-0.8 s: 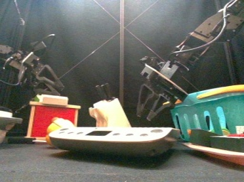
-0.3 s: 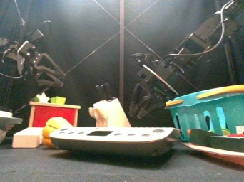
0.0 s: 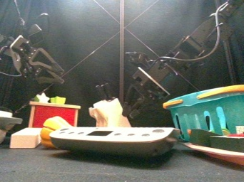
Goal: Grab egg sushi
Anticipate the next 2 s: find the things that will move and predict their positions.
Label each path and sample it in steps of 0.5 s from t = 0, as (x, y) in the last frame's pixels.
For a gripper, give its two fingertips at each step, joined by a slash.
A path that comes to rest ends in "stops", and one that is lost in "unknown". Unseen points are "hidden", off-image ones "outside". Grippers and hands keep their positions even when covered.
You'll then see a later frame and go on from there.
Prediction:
right gripper: (124, 116)/(132, 118) (117, 128)/(123, 131) (109, 134)/(116, 137) (110, 135)/(116, 137) (112, 134)/(117, 136)

